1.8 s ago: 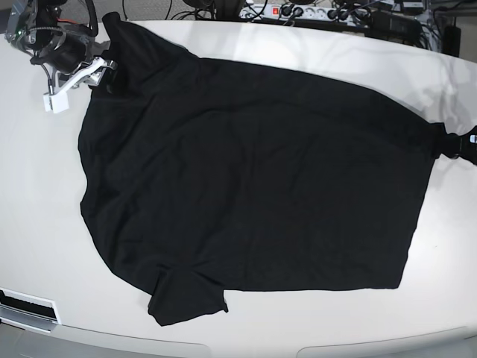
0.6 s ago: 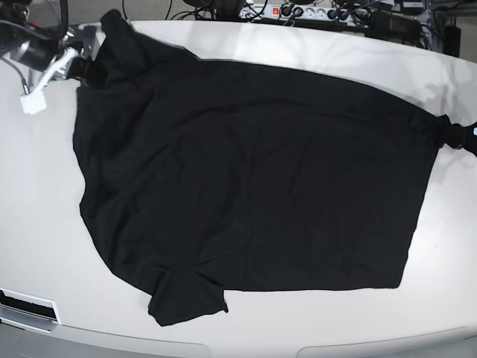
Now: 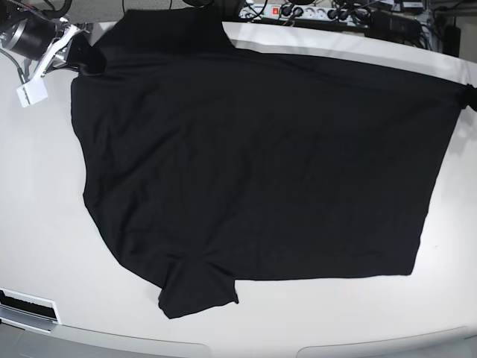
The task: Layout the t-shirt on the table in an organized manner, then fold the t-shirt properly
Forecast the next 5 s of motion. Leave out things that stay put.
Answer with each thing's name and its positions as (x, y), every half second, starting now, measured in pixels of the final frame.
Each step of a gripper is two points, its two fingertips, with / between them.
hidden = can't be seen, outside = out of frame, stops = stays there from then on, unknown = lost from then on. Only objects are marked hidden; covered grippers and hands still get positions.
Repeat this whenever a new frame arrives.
black t-shirt: (246, 159) (245, 165) (243, 171) (244, 176) (245, 181) (245, 183) (244, 183) (243, 183) (244, 183) (245, 184) (247, 188)
robot's left gripper: (473, 104)/(472, 104) (472, 124)/(472, 124) (451, 152)/(450, 151) (455, 153)/(454, 153) (459, 156)/(458, 156) (454, 168)/(453, 167) (469, 197)/(453, 193) (470, 189)/(453, 184) (469, 189)/(452, 183) stops
robot's right gripper: (105, 73)/(104, 73) (104, 85)/(103, 85) (109, 114)/(108, 114) (106, 134)/(105, 134) (105, 140)/(103, 141) (104, 146)/(103, 146) (107, 152)/(85, 161) (123, 90)/(102, 100) (132, 89)/(116, 91) (160, 76)/(159, 77) (170, 129)/(168, 130)

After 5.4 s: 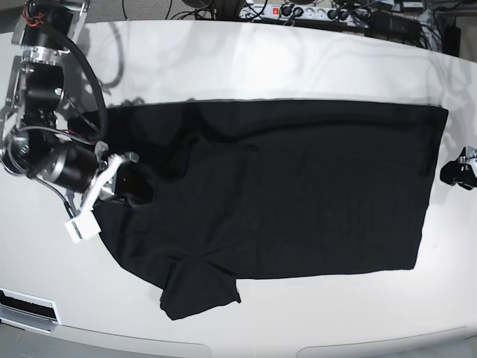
black t-shirt: (249, 192) (249, 192) (249, 192) (249, 192) (249, 192) (249, 192) (249, 192) (248, 190) (244, 171) (240, 142) (240, 130)
robot's left gripper: (466, 185)/(450, 180) (466, 185)/(450, 180) (461, 189)/(461, 189) (454, 191)/(454, 191) outside (438, 152)/(438, 152) (417, 144)/(417, 144) (397, 141)/(397, 141) (400, 109)/(400, 109) (399, 77)/(399, 77) (408, 67)/(408, 67)
robot's right gripper: (153, 200)/(152, 201) (162, 196)/(149, 201) (141, 208)/(138, 209) (129, 159)/(128, 159) (109, 161)/(108, 162) (120, 151)/(119, 151) (125, 163)/(125, 164) (131, 143)/(130, 143) (121, 93)/(120, 93) (119, 55)/(119, 56) (105, 60)/(104, 60)

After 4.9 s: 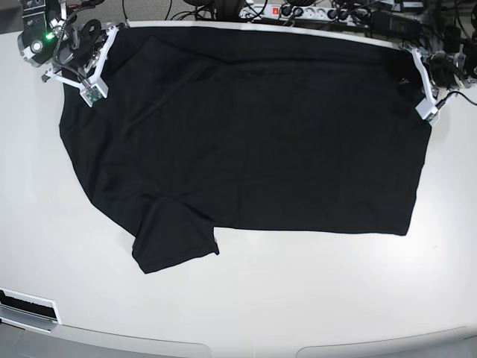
black t-shirt: (240, 131) (240, 130) (240, 129) (240, 128) (240, 128) (241, 128) (241, 128) (249, 131) (261, 133) stops
robot's left gripper: (404, 67)/(404, 66) (426, 69)/(426, 69) (469, 134)/(467, 133) (464, 190)/(449, 192) (432, 200)/(415, 204) (425, 202)/(408, 207) (405, 209)/(389, 213) (416, 211)/(397, 215) (431, 210)/(413, 216) (467, 203)/(449, 211) (430, 203)/(412, 207)
robot's right gripper: (105, 59)/(104, 60) (106, 57)/(105, 58) (105, 97)/(104, 98) (112, 102)/(89, 114) stops

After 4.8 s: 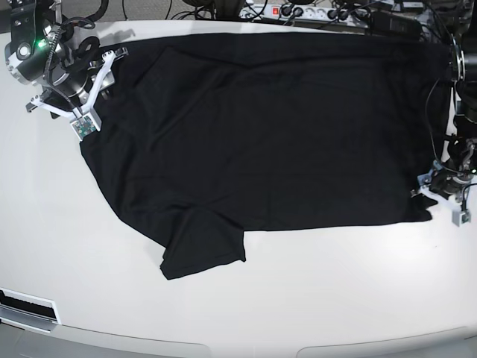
black t-shirt: (261, 133) (259, 133) (259, 133) (257, 137) (256, 137) (256, 137) (257, 137) (256, 177) (258, 163) (253, 142) (255, 138)
robot's left gripper: (443, 199)/(426, 204) (421, 206)/(403, 209) (413, 206)/(411, 206) (414, 226)/(412, 226) (409, 213)/(408, 213) (409, 215)/(408, 216) (409, 216)/(408, 216) (418, 265)/(417, 266) (424, 242)/(422, 242) (427, 211)/(426, 212) (428, 180)/(423, 181)
robot's right gripper: (111, 99)/(88, 111) (111, 100)/(88, 111) (112, 101)/(89, 113) (114, 156)/(82, 169) (121, 221)/(98, 221) (131, 216)/(110, 211) (141, 217)/(139, 217) (131, 259)/(129, 260) (128, 229)/(127, 231) (121, 185)/(119, 186) (125, 162)/(113, 172)

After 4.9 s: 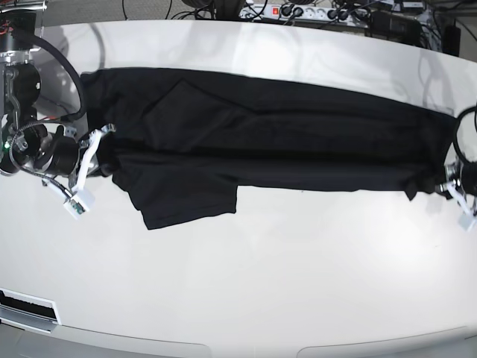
robot's left gripper: (428, 186)/(427, 187) (430, 166)/(416, 171) (431, 168)/(417, 173) (431, 170)/(417, 176) (431, 171)/(417, 177) (434, 182)/(420, 189) (474, 216)/(468, 228) outside (465, 144)/(451, 151) (437, 149)/(423, 153) (431, 156)/(429, 157)
robot's right gripper: (121, 171)/(120, 173) (131, 201)/(105, 211) (168, 215)/(145, 214) (183, 208)/(182, 208) (200, 154)/(199, 155) (199, 99)/(180, 115) (200, 119)/(176, 143) (176, 115)/(175, 116) (176, 118)/(175, 119) (176, 119)/(175, 119) (176, 122)/(175, 123)

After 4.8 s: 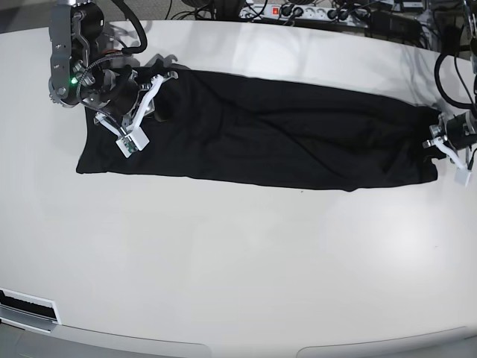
black t-shirt: (250, 130) (267, 136) (276, 141) (253, 138) (247, 137) stops
robot's left gripper: (420, 149)/(418, 149) (461, 169)/(459, 169) (422, 181)/(421, 181) (355, 174)/(354, 174) (332, 162)/(325, 162) (334, 174)/(332, 175) (406, 221)/(406, 221) (383, 161)/(383, 161) (317, 133)/(317, 133) (305, 136)/(305, 136) (374, 183)/(374, 183)
robot's right gripper: (176, 119)/(175, 119) (182, 143)/(181, 144) (180, 148)/(179, 148) (178, 147)/(177, 147) (182, 145)/(174, 150) (182, 154)/(172, 160) (181, 152)/(171, 158) (185, 155)/(175, 162) (185, 156)/(175, 162) (181, 186)/(170, 192) (179, 177)/(168, 184)

